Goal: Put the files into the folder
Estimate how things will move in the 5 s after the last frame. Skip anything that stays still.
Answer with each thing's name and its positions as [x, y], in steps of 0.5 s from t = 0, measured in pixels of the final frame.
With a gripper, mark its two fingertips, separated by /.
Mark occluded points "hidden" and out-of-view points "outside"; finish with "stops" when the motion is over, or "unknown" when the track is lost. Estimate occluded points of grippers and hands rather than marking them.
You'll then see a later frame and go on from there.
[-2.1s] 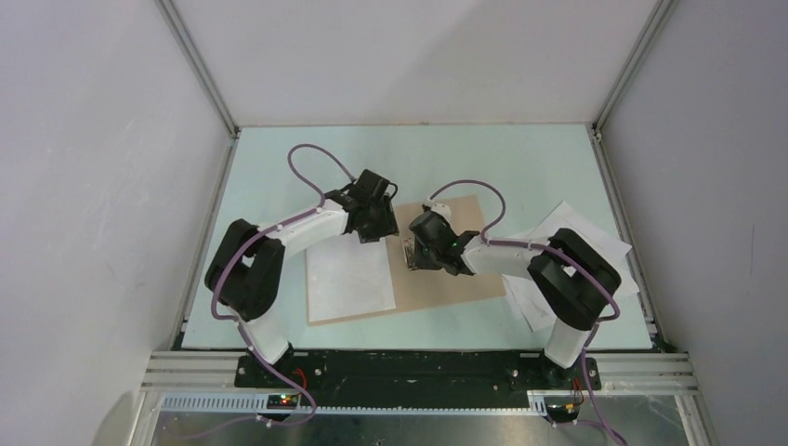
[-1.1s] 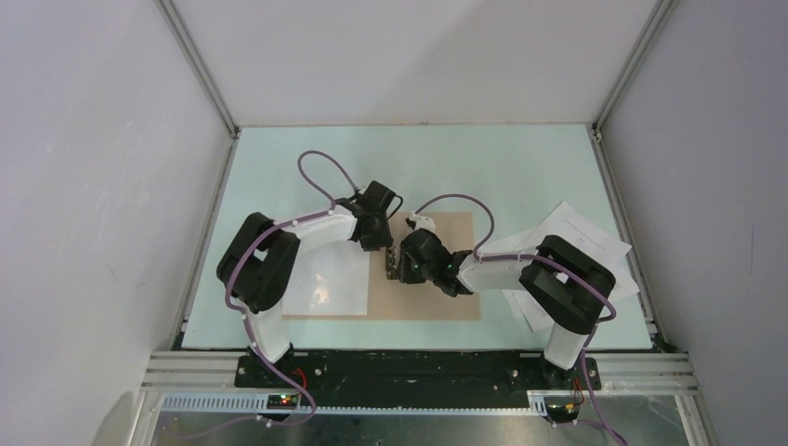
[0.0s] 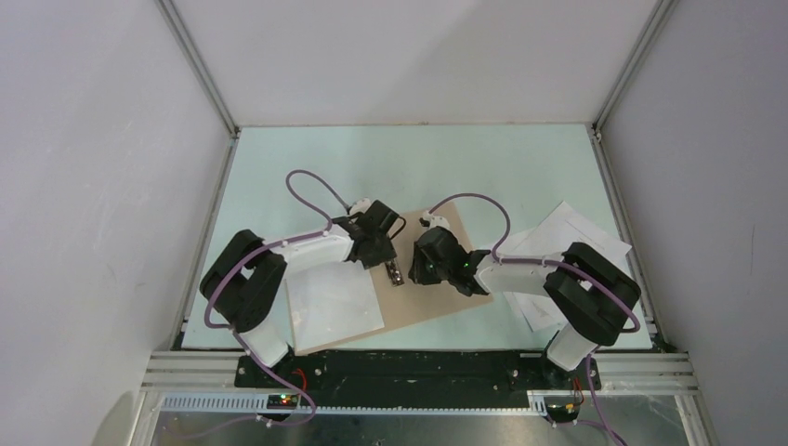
robot's right gripper: [410, 274]/[414, 274] [399, 277]/[403, 276] [396, 280]/[401, 279] [396, 281]/[400, 280] [395, 276]/[396, 276] [393, 275]/[393, 275] [394, 277]/[395, 277] [394, 278]/[396, 278] [396, 279]/[396, 279] [401, 275]/[401, 275] [406, 270]/[409, 270]

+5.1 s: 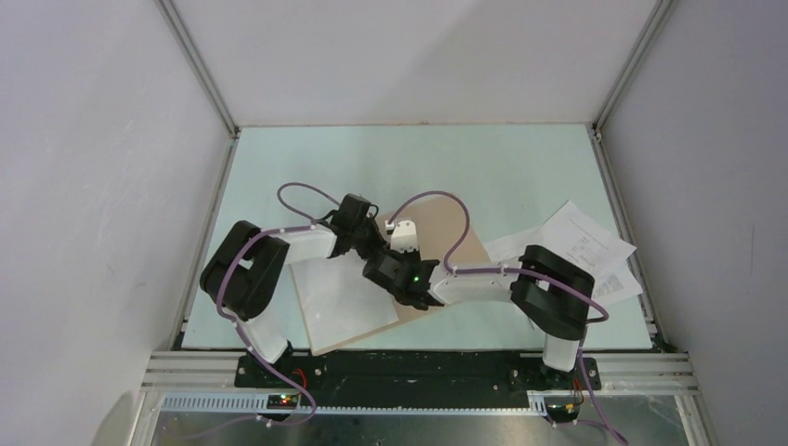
stack of white printed sheets: [564, 264] [564, 264] [564, 264] [564, 264] [564, 264] [564, 264] [564, 264] [564, 264] [564, 264] [563, 258] [559, 247]
robot's left gripper: [391, 255]/[391, 255] [386, 259]/[387, 258] [387, 251]/[392, 249] [358, 227]/[369, 221] [345, 249]/[358, 244] [357, 256]/[372, 253] [401, 229]/[427, 230] [481, 217]/[509, 225] [493, 232]/[521, 241] stops
robot's right gripper: [404, 262]/[411, 261] [411, 257]/[426, 254] [409, 278]/[410, 278] [392, 276]/[393, 276] [380, 248]/[381, 248] [387, 237]/[392, 238] [493, 222]/[519, 240] [555, 264]/[572, 296] [571, 277]/[581, 312] [567, 287]/[572, 322] [548, 258]/[555, 291]

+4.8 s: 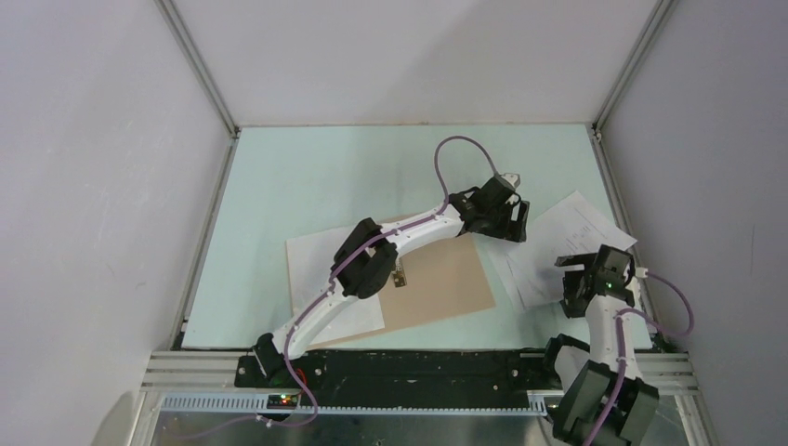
stack of white printed sheets: [561, 251] [554, 240] [539, 231] [500, 209] [492, 221] [476, 231] [456, 240] [467, 234] [470, 204] [456, 168] [442, 165]
robot's left gripper: [497, 233]/[525, 239] [498, 235]/[512, 238] [494, 235]/[494, 235] [468, 213]/[468, 213] [459, 224]/[459, 224] [439, 247]/[447, 241] [396, 247]/[422, 241] [397, 246]/[423, 243] [404, 227]/[425, 213] [421, 187]/[416, 167] [413, 177]/[395, 160]
robot's right gripper: [556, 266]/[561, 300] [545, 254]/[552, 283] [537, 252]/[548, 282] [522, 247]/[531, 278] [503, 228]/[505, 257] [495, 241]/[495, 241] [479, 232]/[479, 232] [480, 234]/[480, 234] [482, 194]/[482, 194] [466, 146]/[466, 146] [444, 126]/[444, 126]

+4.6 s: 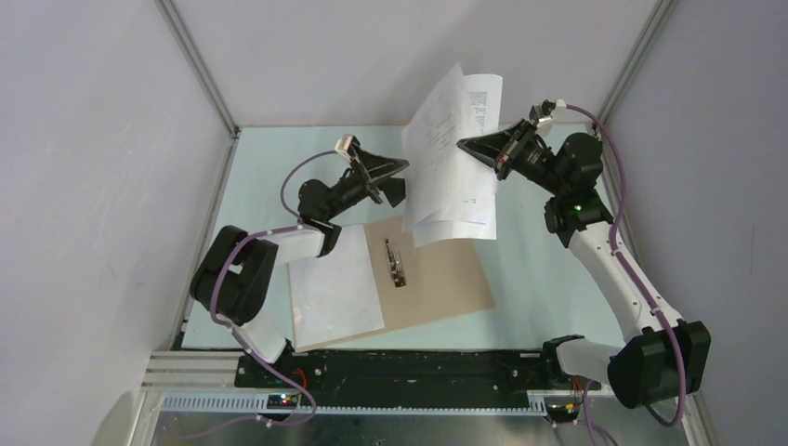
stack of white printed sheets: [452, 158] [438, 168] [427, 180] [432, 209] [435, 217] [435, 217] [437, 228] [440, 238] [439, 245] [436, 256] [433, 267]
robot's left gripper: [419, 181]/[408, 161] [409, 174]/[389, 160] [402, 182]/[392, 172] [407, 206]/[408, 204] [405, 219]/[409, 215] [407, 222]/[407, 222] [412, 232]/[412, 232] [414, 238]/[414, 238] [417, 249]/[417, 249] [397, 234]/[411, 243] [398, 239]/[415, 249]
robot's right gripper: [460, 142]/[460, 142] [442, 128]/[442, 128] [451, 169]/[451, 169] [451, 209]/[451, 209] [461, 208]/[461, 208] [453, 213]/[453, 213] [451, 229]/[453, 228] [455, 235]/[460, 232] [452, 241]/[454, 237] [449, 244]/[450, 243] [447, 254]/[449, 252]

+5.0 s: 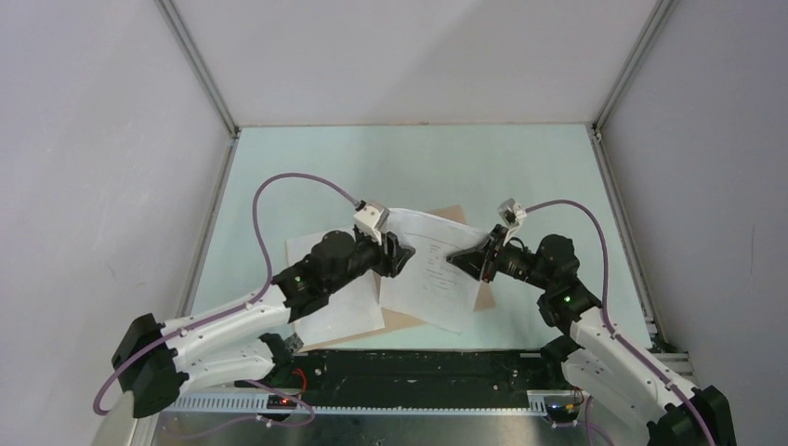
stack of white printed sheets: [433, 267] [433, 272] [435, 259] [440, 243] [442, 264] [441, 268] [440, 262] [440, 259] [443, 263] stops
robot's left gripper: [397, 239]/[414, 249] [397, 247]/[412, 256] [393, 244]/[412, 254] [381, 219]/[410, 220] [366, 237]/[386, 234] [379, 237]/[388, 236] [381, 238]/[388, 237] [387, 238]/[389, 238] [397, 243]/[399, 243] [396, 244]/[400, 244] [391, 232]/[405, 231]
robot's right gripper: [448, 256]/[450, 253] [448, 269]/[451, 265] [452, 261]/[452, 261] [458, 223]/[458, 223] [457, 244]/[457, 244] [449, 245]/[449, 245] [443, 240]/[443, 240] [441, 237]/[441, 237] [444, 243]/[444, 243] stops

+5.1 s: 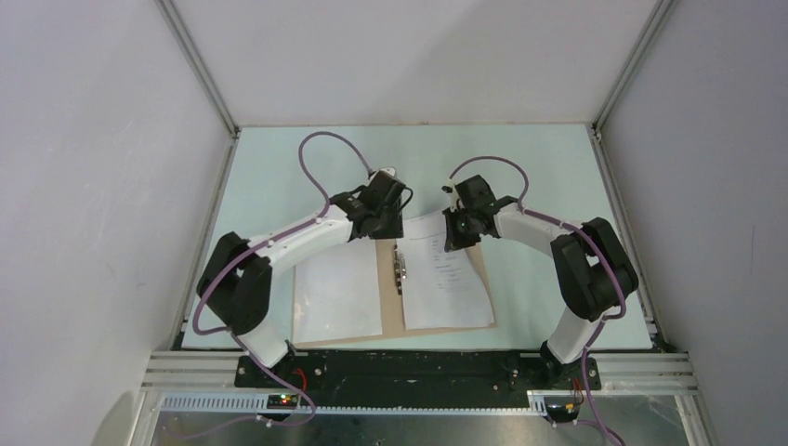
robot's left gripper: [390, 234]/[401, 233] [407, 260]/[412, 260] [413, 277]/[416, 278] [411, 280]/[414, 280] [410, 282]/[413, 282] [410, 285]/[412, 286] [413, 295]/[413, 295] [413, 295]/[413, 295] [410, 292]/[421, 293] [387, 255]/[399, 253] [386, 266]/[391, 265]
robot's right gripper: [446, 249]/[446, 249] [450, 253]/[450, 253] [448, 253]/[448, 253] [447, 252]/[447, 252] [448, 251]/[448, 251] [447, 251]/[447, 251] [446, 251]/[447, 251] [461, 236]/[492, 233] [465, 251]/[496, 256] [466, 250]/[483, 253] [467, 253]/[479, 255]

